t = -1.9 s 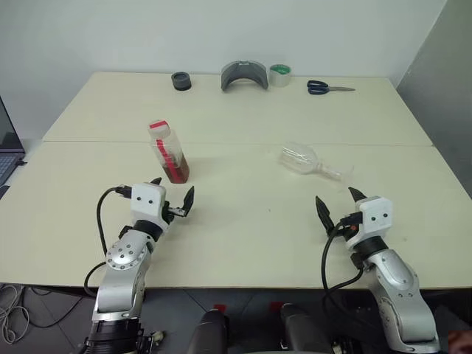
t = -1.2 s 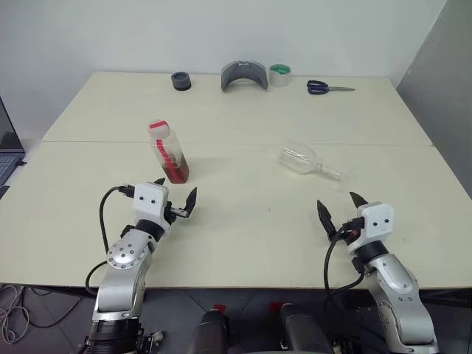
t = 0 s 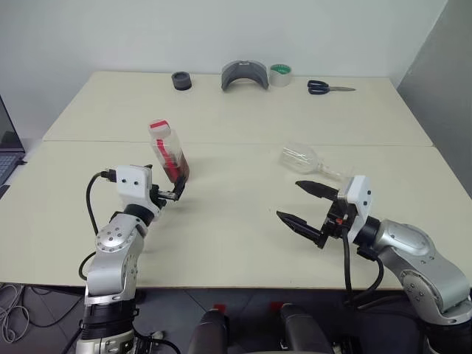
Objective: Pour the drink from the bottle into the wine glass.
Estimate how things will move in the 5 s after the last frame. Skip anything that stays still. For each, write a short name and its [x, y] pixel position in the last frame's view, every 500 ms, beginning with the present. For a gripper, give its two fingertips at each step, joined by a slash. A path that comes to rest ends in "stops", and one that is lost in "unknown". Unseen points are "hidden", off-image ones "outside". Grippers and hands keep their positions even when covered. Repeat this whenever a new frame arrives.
clear bottle with reddish drink: [170, 153] [170, 153] [170, 153] [170, 153] [170, 153] [172, 152] [181, 153] [217, 161] [255, 176] [266, 182] [265, 183]
bottle cap with red stripe: [159, 128] [159, 128] [159, 128] [159, 128] [159, 128] [163, 127] [174, 129] [212, 136] [255, 153] [266, 159] [266, 162]
left gripper: [152, 164]/[184, 174] [153, 157]/[185, 164] [158, 141]/[191, 146] [157, 134]/[191, 138] [159, 136]/[190, 141] [162, 137]/[185, 140] [171, 137]/[192, 140] [211, 143]/[229, 150] [258, 160]/[267, 175] [272, 166]/[279, 183] [272, 168]/[279, 185]
right gripper: [296, 182]/[277, 212] [285, 181]/[267, 213] [283, 179]/[266, 211] [283, 178]/[265, 210] [282, 177]/[265, 208] [282, 175]/[265, 207] [283, 172]/[265, 205] [298, 160]/[275, 190] [295, 148]/[268, 175] [279, 147]/[252, 172] [270, 149]/[251, 168]

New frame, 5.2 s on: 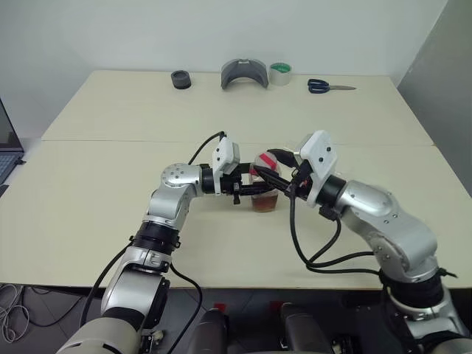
right gripper: [267, 150]/[253, 166] [271, 153]/[261, 176] [283, 143]/[257, 168] [279, 140]/[254, 158] [269, 146]/[258, 166] [281, 141]/[268, 169] [275, 139]/[260, 158] [269, 137]/[251, 148] [275, 136]/[255, 153] [281, 134]/[260, 159] [282, 137]/[256, 166]

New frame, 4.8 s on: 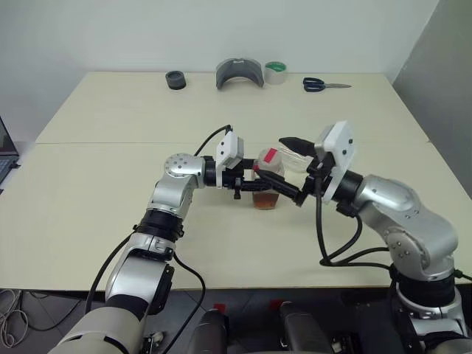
right gripper: [279, 139]/[255, 170] [286, 133]/[257, 159] [292, 136]/[265, 165] [283, 138]/[258, 167] [285, 133]/[257, 160] [291, 136]/[265, 164] [293, 137]/[267, 165] [295, 139]/[269, 166] [293, 139]/[268, 167] [282, 140]/[259, 169] [272, 145]/[259, 166]

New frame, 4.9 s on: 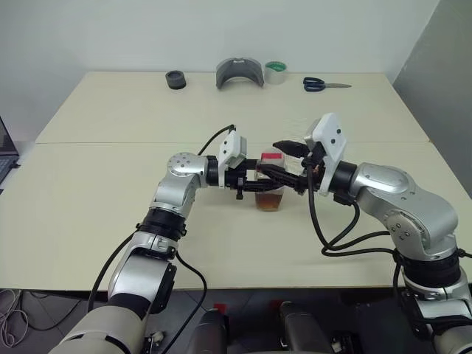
clear bottle with reddish drink: [270, 181] [270, 183] [263, 182] [247, 172] [217, 158] [176, 143] [161, 141] [155, 140] stops
bottle cap with red stripe: [273, 159] [270, 159] [350, 185] [365, 197] [365, 202] hidden [378, 212] [378, 212] [378, 212] hidden hidden
left gripper: [277, 166]/[284, 185] [277, 167]/[284, 186] [271, 166]/[277, 184] [251, 155]/[260, 171] [217, 142]/[230, 153] [169, 128]/[187, 135] [153, 125]/[172, 130] [144, 130]/[170, 136] [139, 149]/[170, 156] [182, 181]/[206, 198] [237, 178]/[252, 206]
right gripper: [273, 145]/[259, 166] [268, 146]/[257, 166] [356, 179]/[336, 184] [374, 191]/[348, 198] [360, 183]/[331, 197] [306, 163]/[282, 187] [260, 152]/[237, 179] [242, 148]/[219, 177] [256, 160]/[234, 188] [316, 159]/[287, 184] [325, 148]/[300, 176]

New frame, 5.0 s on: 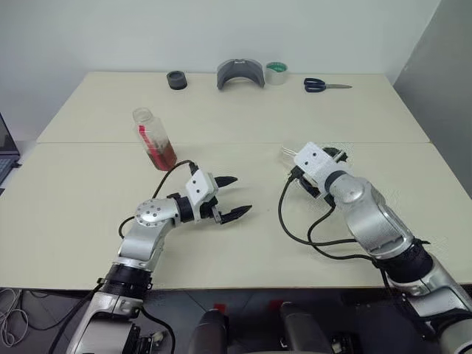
clear wine glass: [310, 161] [310, 161] [308, 161] [293, 150] [280, 141] [289, 155] [271, 150] [246, 150] stops
left gripper: [237, 178]/[252, 206] [246, 176]/[261, 204] [252, 175]/[267, 203] [244, 174]/[259, 200] [228, 171]/[245, 193] [230, 171]/[246, 194] [206, 175]/[227, 196] [176, 177]/[200, 195] [173, 168]/[198, 191] [180, 159]/[204, 183] [182, 159]/[206, 184]
right gripper: [325, 148]/[300, 176] [325, 152]/[306, 178] [321, 158]/[310, 176] [301, 158]/[296, 164] [282, 152]/[277, 155] [287, 164]/[280, 166] [267, 159]/[260, 162] [243, 158]/[236, 161] [243, 159]/[235, 161] [254, 156]/[232, 164] [257, 157]/[232, 170]

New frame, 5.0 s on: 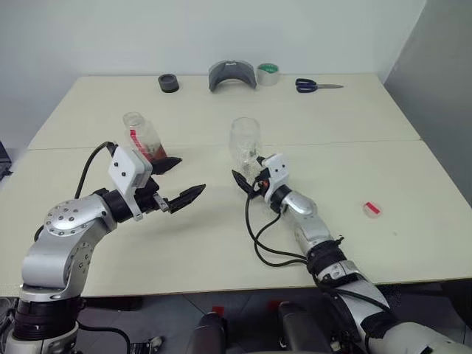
clear bottle with reddish drink: [148, 144] [148, 144] [154, 142] [154, 142] [154, 142] [154, 142] [168, 132] [192, 117] [211, 106] [217, 105] [219, 105]
left gripper: [182, 159]/[206, 184] [162, 185]/[188, 200] [138, 173]/[167, 182] [141, 156]/[169, 167] [144, 146]/[171, 156] [147, 139]/[173, 148] [165, 129]/[186, 137] [189, 112]/[208, 121] [209, 97]/[223, 113] [220, 89]/[225, 114] [225, 87]/[225, 111]
right gripper: [257, 157]/[232, 170] [274, 191]/[256, 216] [263, 196]/[247, 226] [260, 196]/[244, 226] [259, 191]/[242, 221] [258, 183]/[240, 213] [267, 175]/[247, 205] [283, 165]/[260, 191] [294, 152]/[268, 177] [295, 146]/[270, 172] [294, 152]/[272, 180]

